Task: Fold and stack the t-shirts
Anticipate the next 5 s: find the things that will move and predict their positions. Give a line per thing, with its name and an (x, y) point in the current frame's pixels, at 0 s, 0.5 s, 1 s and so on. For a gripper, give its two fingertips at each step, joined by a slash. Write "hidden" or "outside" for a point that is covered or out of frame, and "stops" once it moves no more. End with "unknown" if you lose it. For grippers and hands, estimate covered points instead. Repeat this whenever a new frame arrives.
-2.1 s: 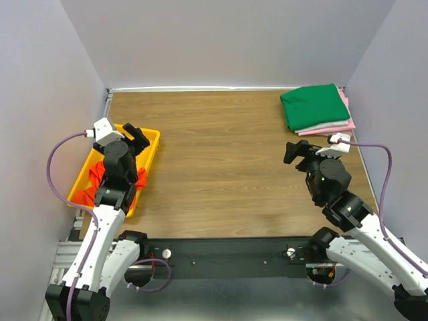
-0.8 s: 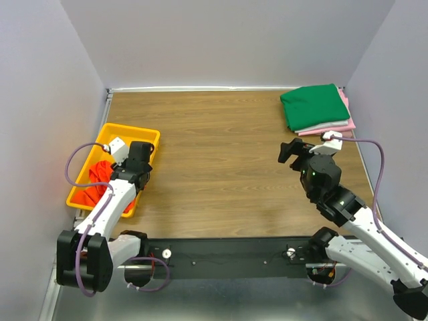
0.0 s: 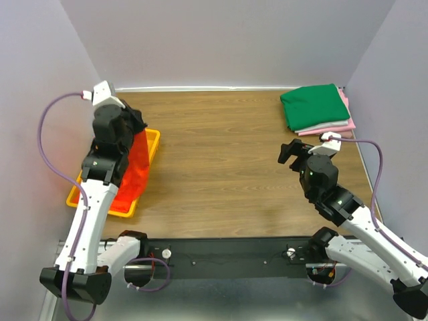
orange t-shirt: (122, 175) (176, 123) (242, 133) (245, 174) (245, 174) (245, 174) (245, 174) (244, 172) (243, 168) (236, 164) (236, 158)
robot's left gripper: (140, 110)/(140, 110) (201, 41)/(201, 41) (229, 56)/(230, 57) (195, 131)/(207, 131) (237, 164)/(247, 167) (240, 173)/(249, 176) (241, 179)/(244, 180) (232, 167)/(232, 167) (200, 132)/(200, 132) (189, 130)/(189, 130) (186, 111)/(186, 111)
robot's right gripper: (284, 144)/(307, 150) (284, 145)/(307, 151) (286, 144)/(309, 151) (280, 149)/(303, 155) (274, 156)/(296, 163) (276, 157)/(297, 164) (275, 157)/(297, 164) (270, 160)/(292, 166) (262, 174)/(281, 178) (261, 187)/(267, 188) (261, 166)/(261, 166)

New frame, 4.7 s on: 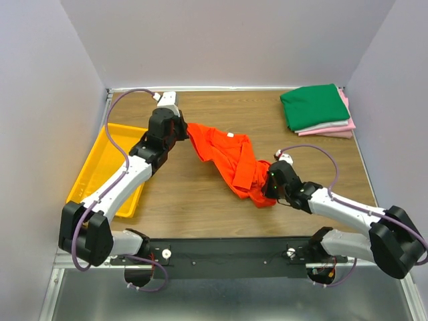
orange t-shirt: (234, 162) (236, 156) (239, 149) (239, 143) (233, 143) (227, 144) (222, 144) (226, 149) stops
robot's left gripper: (186, 124)/(186, 124) (181, 112)/(181, 112) (167, 110)/(167, 110) (170, 118)/(170, 118) (172, 120)/(172, 120) (172, 120)/(172, 120) (172, 118)/(172, 118) (171, 116)/(171, 116) (174, 119)/(174, 119) (176, 121)/(176, 121) (177, 122)/(177, 122)
robot's right gripper: (262, 189)/(262, 189) (271, 146)/(271, 146) (302, 93)/(302, 93) (267, 110)/(287, 112) (267, 164)/(283, 167) (260, 172)/(274, 175) (264, 166)/(264, 166) (287, 121)/(288, 121) (267, 140)/(286, 143) (270, 182)/(281, 184) (266, 184)/(273, 186)

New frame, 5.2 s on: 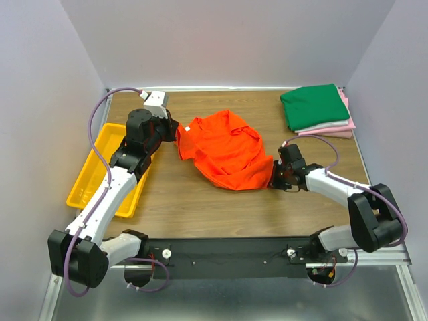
orange t-shirt: (227, 151) (227, 151) (231, 134) (220, 153) (230, 164) (229, 119) (235, 138) (239, 159) (240, 159) (240, 156) (240, 154)
robot's left gripper: (177, 122)/(177, 122) (176, 123)/(176, 123) (158, 95)/(158, 95) (117, 84)/(117, 84) (163, 79)/(163, 79) (133, 73)/(133, 73) (109, 99)/(109, 99) (151, 86)/(151, 86) (190, 76)/(195, 75) (186, 107)/(197, 107) (197, 149)/(207, 150)
robot's right gripper: (268, 186)/(270, 186) (271, 178)/(271, 178) (301, 116)/(301, 116) (339, 91)/(339, 91) (301, 97)/(301, 97) (334, 89)/(334, 89) (365, 95)/(365, 95) (343, 103)/(343, 103) (299, 116)/(312, 120) (281, 125)/(300, 129) (266, 163)/(282, 167)

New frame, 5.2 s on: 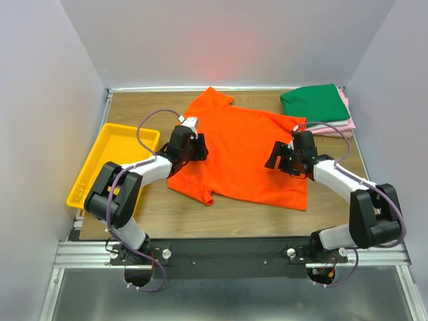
orange t-shirt: (239, 152) (240, 150) (241, 146) (241, 146) (241, 146) (242, 146) (242, 146) (236, 148) (230, 155) stops
robot's left gripper: (197, 151)/(208, 151) (202, 149)/(212, 150) (198, 140)/(209, 141) (175, 172)/(186, 171) (175, 183)/(184, 181) (178, 181)/(187, 179) (185, 176)/(185, 176) (181, 163)/(181, 163) (172, 166)/(180, 165) (176, 179)/(184, 177) (182, 178)/(189, 177)
robot's right gripper: (266, 165)/(283, 170) (268, 159)/(284, 165) (269, 152)/(287, 157) (269, 154)/(286, 159) (269, 158)/(285, 163) (269, 161)/(286, 166) (268, 162)/(285, 167) (268, 168)/(285, 173) (268, 168)/(285, 173) (268, 167)/(285, 172) (268, 165)/(285, 170)

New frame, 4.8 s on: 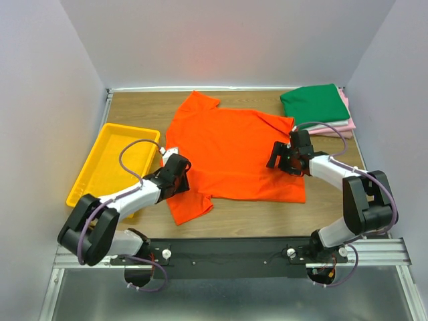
orange t-shirt: (227, 156) (229, 150) (229, 149) (229, 151) (229, 151) (230, 151) (233, 152) stops
robot's left gripper: (180, 185)/(187, 184) (183, 169)/(190, 168) (177, 163)/(184, 162) (170, 187)/(175, 185) (181, 198)/(185, 196) (181, 202)/(186, 201) (182, 205)/(187, 203) (187, 209)/(192, 208) (189, 216)/(195, 215) (198, 215)/(199, 214) (198, 213)/(198, 213)
robot's right gripper: (268, 165)/(285, 170) (268, 164)/(285, 169) (269, 164)/(286, 169) (268, 155)/(286, 160) (270, 153)/(288, 159) (272, 159)/(290, 166) (281, 153)/(299, 162) stops

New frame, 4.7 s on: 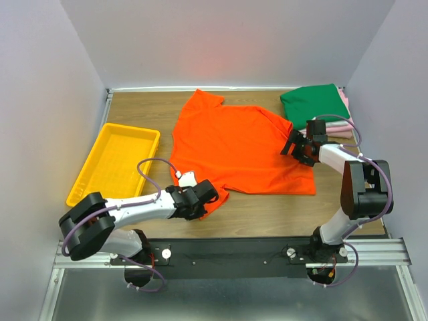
robot's left gripper: (200, 214)/(200, 214) (195, 204)/(195, 204) (173, 178)/(173, 178) (164, 167)/(164, 167) (168, 164)/(168, 164) (170, 162)/(170, 162) (171, 162)/(171, 162) (171, 162)/(171, 162) (170, 163)/(170, 163) (174, 159)/(174, 159) (180, 139)/(180, 139)
robot's right gripper: (282, 153)/(299, 162) (283, 158)/(300, 166) (269, 169)/(287, 174) (266, 173)/(285, 178) (279, 189)/(298, 194) (285, 200)/(297, 204) (287, 199)/(295, 202) (288, 200)/(288, 200) (289, 204)/(289, 204) (288, 197)/(288, 197) (292, 183)/(292, 183)

